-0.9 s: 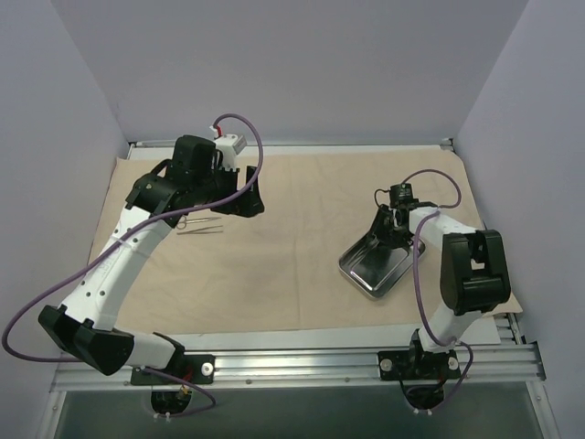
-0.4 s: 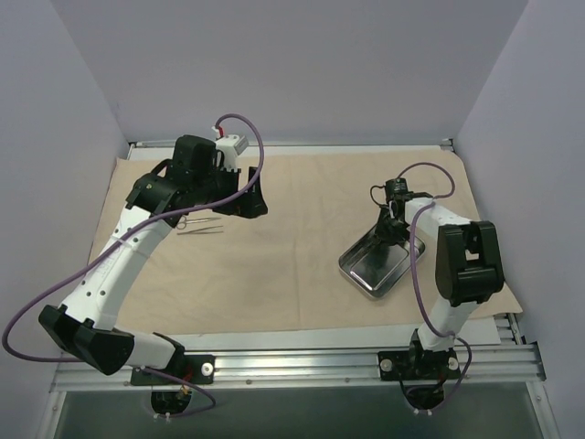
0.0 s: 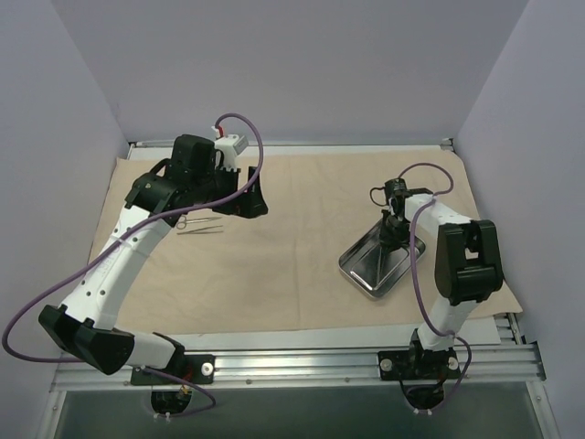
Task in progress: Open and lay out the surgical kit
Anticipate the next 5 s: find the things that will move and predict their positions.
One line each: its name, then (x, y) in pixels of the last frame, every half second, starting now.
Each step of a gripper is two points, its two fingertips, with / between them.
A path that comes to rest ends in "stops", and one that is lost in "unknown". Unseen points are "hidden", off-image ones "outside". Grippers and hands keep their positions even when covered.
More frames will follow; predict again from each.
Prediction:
slim metal surgical instrument: (379, 262) (380, 262) (378, 262) (377, 264) (366, 248) (345, 218) (331, 198) (326, 197) (313, 197) hidden hidden
robot's left gripper: (238, 204)/(267, 209) (240, 205)/(267, 210) (243, 209)/(270, 214) (249, 213)/(273, 216) (266, 213)/(286, 216) (311, 198)/(335, 205) (317, 199)/(336, 205) (319, 200)/(331, 204) (313, 199)/(313, 199) (231, 231)/(231, 231) (198, 247)/(198, 247)
robot's right gripper: (385, 251)/(388, 252) (379, 241)/(393, 245) (372, 258)/(384, 260) (374, 260)/(384, 261) (372, 241)/(376, 242) (349, 186)/(353, 188) (333, 185)/(336, 186) (328, 186)/(331, 188) (319, 184)/(335, 192) (338, 195)/(361, 205) (340, 218)/(364, 226)

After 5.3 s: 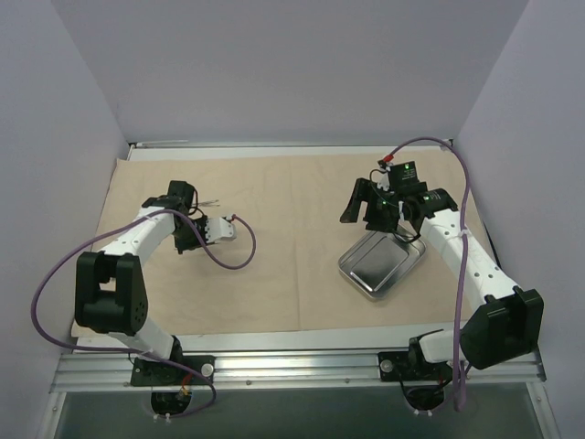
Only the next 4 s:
robot's left gripper: (194, 248)/(194, 248) (195, 239)/(195, 239) (195, 241)/(195, 241) (196, 244)/(196, 244) (195, 242)/(195, 244) (194, 240)/(195, 245) (192, 240)/(193, 246) (190, 230)/(193, 241) (176, 169)/(205, 184)
robot's right gripper: (342, 218)/(367, 226) (344, 220)/(369, 228) (344, 221)/(369, 229) (345, 221)/(371, 229) (345, 221)/(371, 229) (345, 221)/(371, 230) (344, 222)/(370, 230) (344, 222)/(370, 230) (348, 219)/(380, 226)

